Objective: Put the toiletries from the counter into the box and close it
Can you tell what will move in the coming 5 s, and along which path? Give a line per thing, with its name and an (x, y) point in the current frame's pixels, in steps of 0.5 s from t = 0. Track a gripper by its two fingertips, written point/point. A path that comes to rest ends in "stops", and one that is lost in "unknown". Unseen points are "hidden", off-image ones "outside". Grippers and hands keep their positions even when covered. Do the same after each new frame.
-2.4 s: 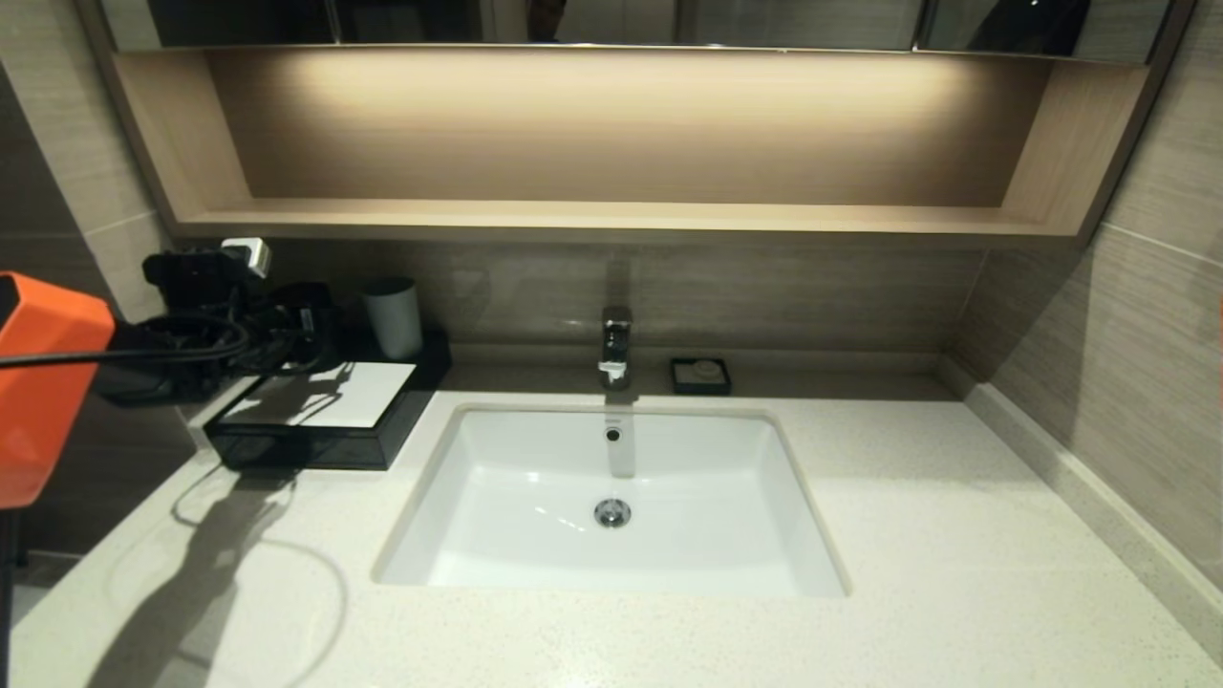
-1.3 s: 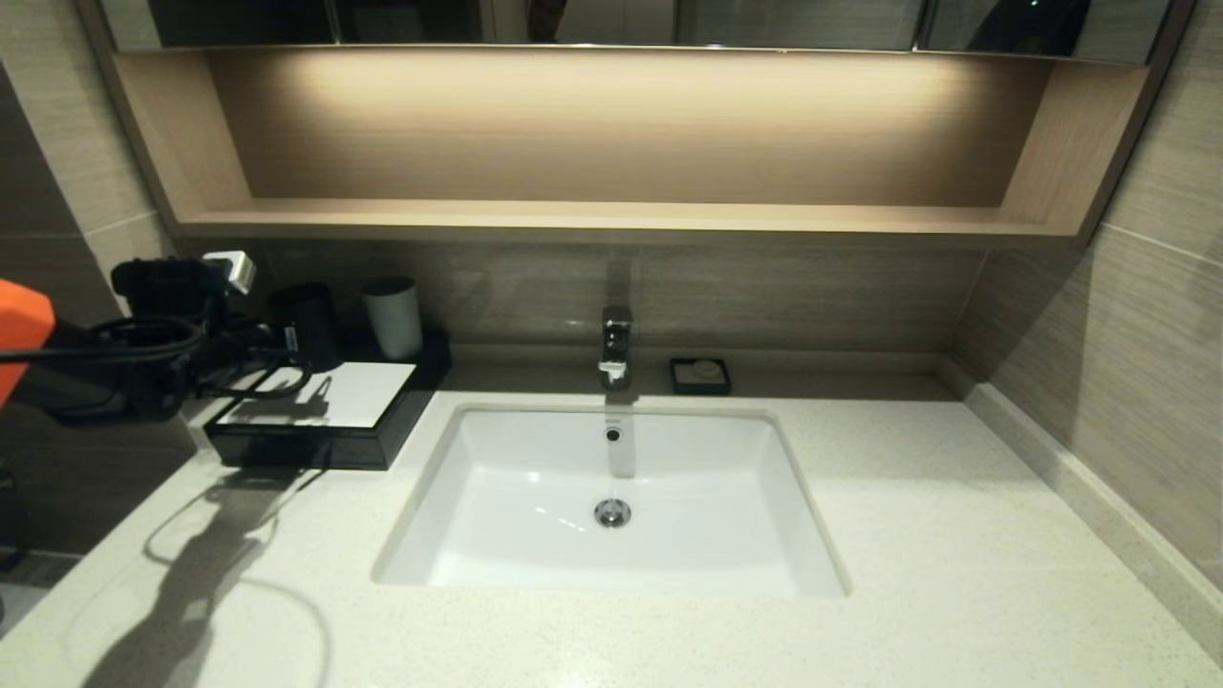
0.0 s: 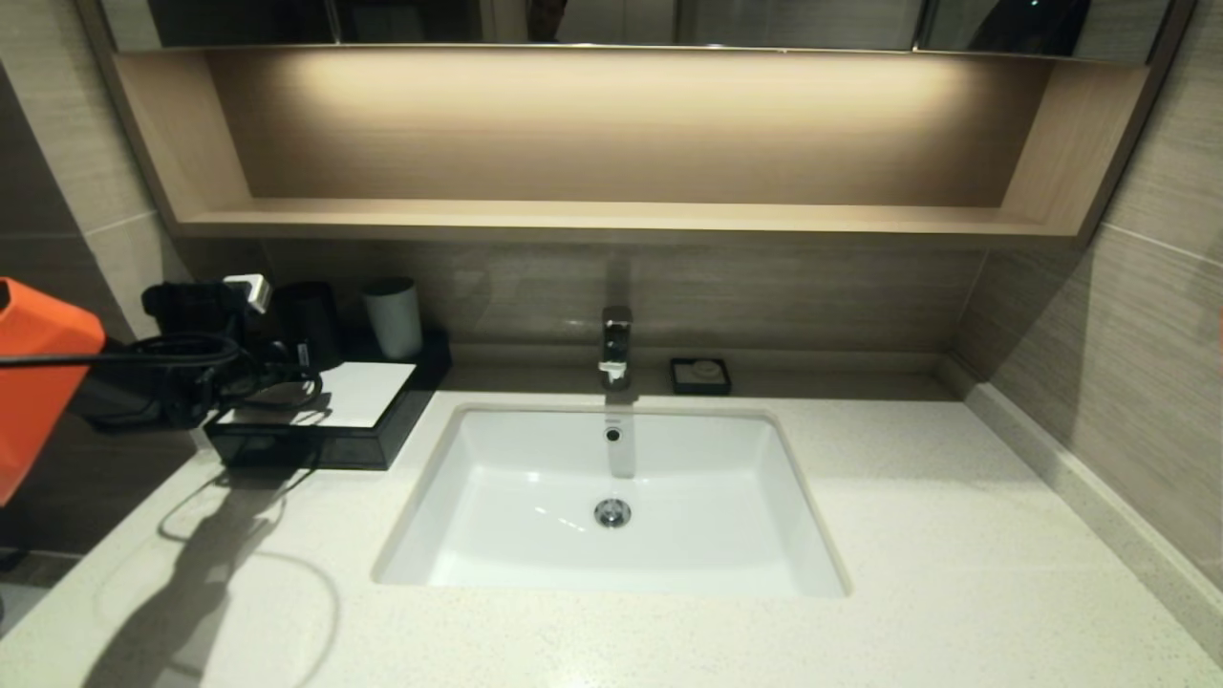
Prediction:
robot's left gripper: (300, 353)/(302, 353) (304, 351)/(306, 351) (308, 351)/(309, 351) (312, 353)/(314, 353) (315, 352)/(317, 352) (317, 354)/(319, 354) (316, 350)/(318, 350) (307, 346)/(309, 346) (291, 359)/(293, 359) (265, 354)/(267, 354) (282, 335)/(285, 335)

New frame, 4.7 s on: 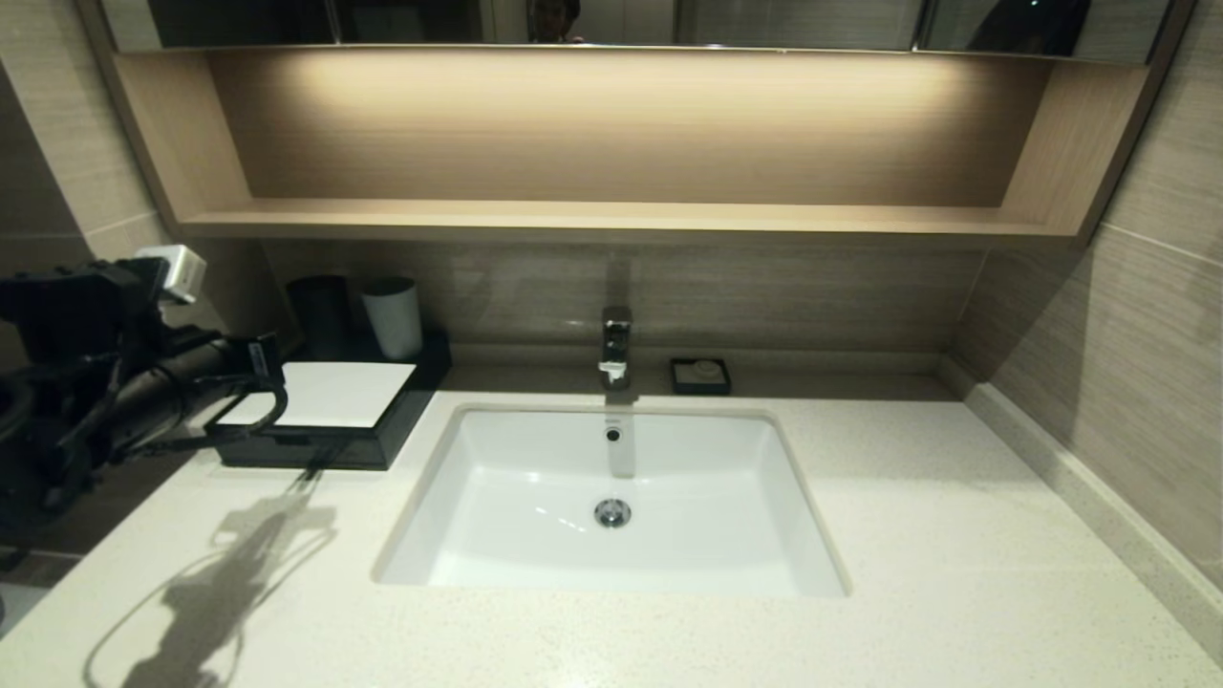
robot's left gripper: (271, 341)/(273, 341) (270, 345)/(272, 345) (201, 375)/(204, 375) (122, 444)/(125, 444) (50, 527)/(54, 528) (8, 618)/(12, 619) outside outside outside stops

